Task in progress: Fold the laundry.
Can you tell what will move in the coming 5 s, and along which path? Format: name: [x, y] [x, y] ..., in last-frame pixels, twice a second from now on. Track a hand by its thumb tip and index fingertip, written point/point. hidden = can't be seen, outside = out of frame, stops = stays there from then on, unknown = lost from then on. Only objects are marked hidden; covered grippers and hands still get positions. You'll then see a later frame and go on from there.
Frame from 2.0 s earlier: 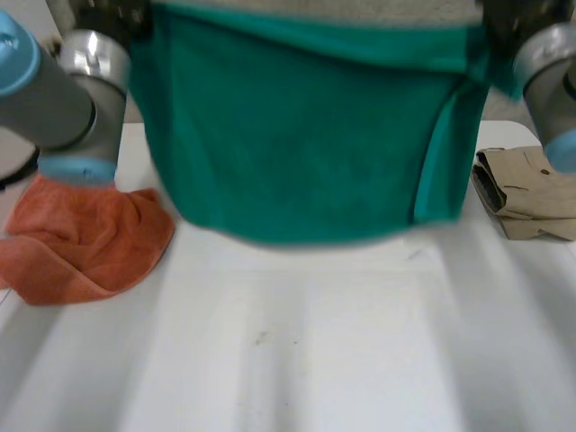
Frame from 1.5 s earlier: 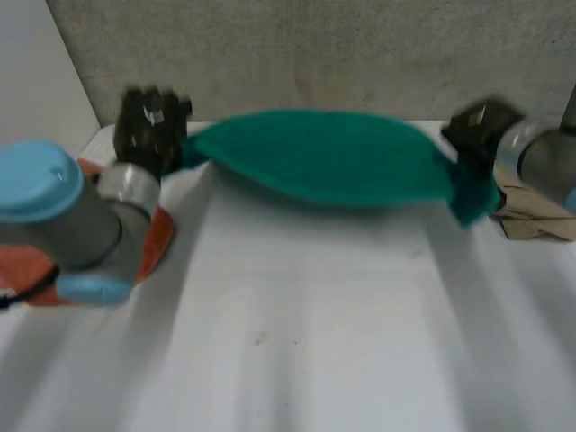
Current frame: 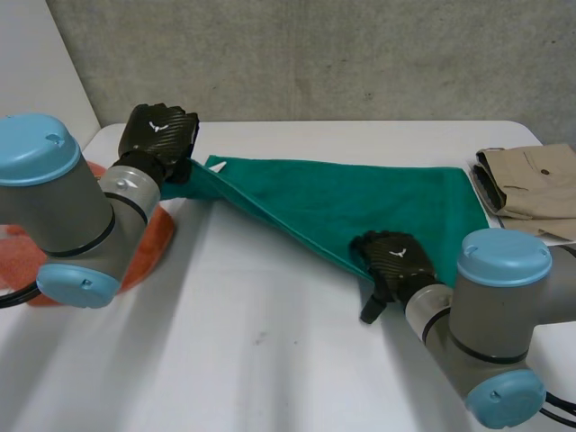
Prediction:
green towel: [347, 216] [347, 216] [337, 277] [337, 279] [337, 239] [344, 248] [364, 254] [380, 263] [336, 273] [345, 278] [332, 280]
left robot hand: [183, 176]/[193, 144] [174, 182]/[184, 151] [137, 349]/[176, 304] [165, 280]/[193, 243] [211, 205]/[222, 178] [200, 239]/[220, 178] [191, 248]/[213, 169] [166, 237]/[187, 152] [221, 239]/[243, 149] [245, 258]/[270, 172] [226, 251]/[248, 163]
right robot hand: [365, 320]/[352, 246] [495, 302]/[489, 270] [552, 336]/[517, 293] [524, 278]/[491, 241] [484, 196]/[467, 173] [487, 267]/[467, 220] [549, 279]/[526, 237] [443, 233]/[400, 186] [376, 273]/[333, 206] [424, 281]/[392, 227] [357, 303]/[320, 245]

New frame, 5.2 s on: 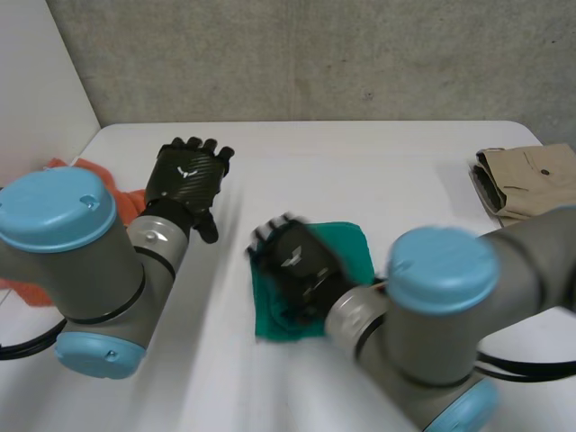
green towel: [317, 281] [312, 283] [302, 286] [302, 285] [302, 284] [322, 268] [362, 239] [389, 220] [416, 201] [464, 183] [545, 165]
left robot hand: [211, 239]/[229, 149] [271, 274]/[290, 187] [261, 327]/[275, 252] [281, 269]/[320, 182] [294, 239]/[347, 147] [294, 248]/[347, 157] [292, 251]/[347, 160] [292, 253]/[346, 161] [292, 255]/[345, 163] [293, 254]/[347, 160] [298, 248]/[352, 151]
right robot hand: [292, 320]/[250, 252] [365, 292]/[345, 212] [337, 326]/[316, 257] [331, 345]/[302, 270] [325, 349]/[292, 270] [346, 311]/[316, 246] [393, 264]/[368, 216] [419, 238]/[395, 195] [444, 211]/[423, 173] [493, 191]/[477, 153] [574, 182]/[570, 135]

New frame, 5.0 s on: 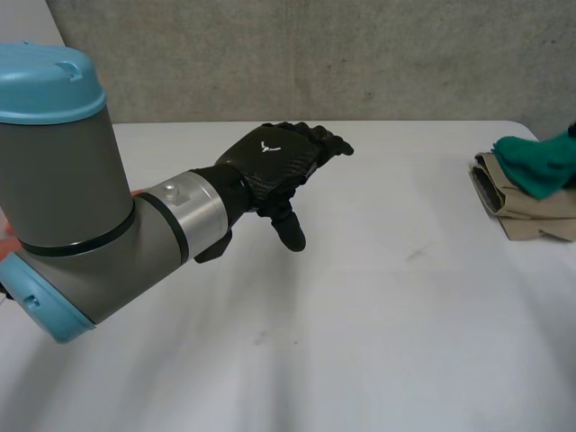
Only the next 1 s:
left robot hand: [298, 248]/[352, 151] [297, 247]/[356, 149] [150, 202]/[179, 118]
right robot hand: [574, 182]/[570, 135] outside [393, 256]/[358, 183]

